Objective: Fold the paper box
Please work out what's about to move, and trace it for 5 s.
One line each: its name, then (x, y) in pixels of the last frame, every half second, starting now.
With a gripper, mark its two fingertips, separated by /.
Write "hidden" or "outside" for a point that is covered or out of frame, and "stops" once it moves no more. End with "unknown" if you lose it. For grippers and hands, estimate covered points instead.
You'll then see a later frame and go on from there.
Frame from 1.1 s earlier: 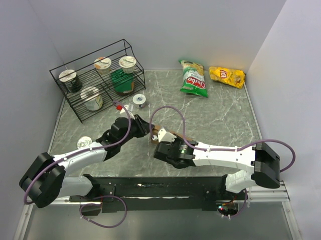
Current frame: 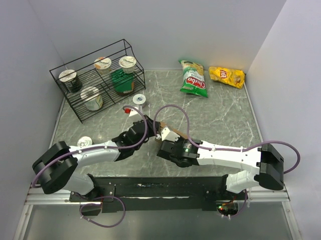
brown cardboard box: (174, 136) (174, 137) hidden (190, 146) (195, 146) (199, 145) (200, 144) (201, 137) (201, 130) (201, 128) (201, 127)
robot's left gripper: (157, 127)/(159, 126) (159, 128)/(161, 127) (162, 136)/(163, 135) (165, 142)/(167, 141) (160, 166)/(165, 165) (147, 158)/(159, 157) (171, 156)/(182, 161) (171, 142)/(182, 144) (170, 121)/(183, 122) (151, 112)/(164, 112) (115, 93)/(130, 89)
robot's right gripper: (189, 144)/(190, 143) (191, 145)/(192, 144) (174, 148)/(184, 138) (177, 142)/(191, 133) (178, 147)/(191, 138) (195, 133)/(211, 135) (214, 136)/(226, 147) (207, 143)/(216, 152) (195, 144)/(204, 151) (190, 134)/(202, 139) (209, 110)/(222, 114)

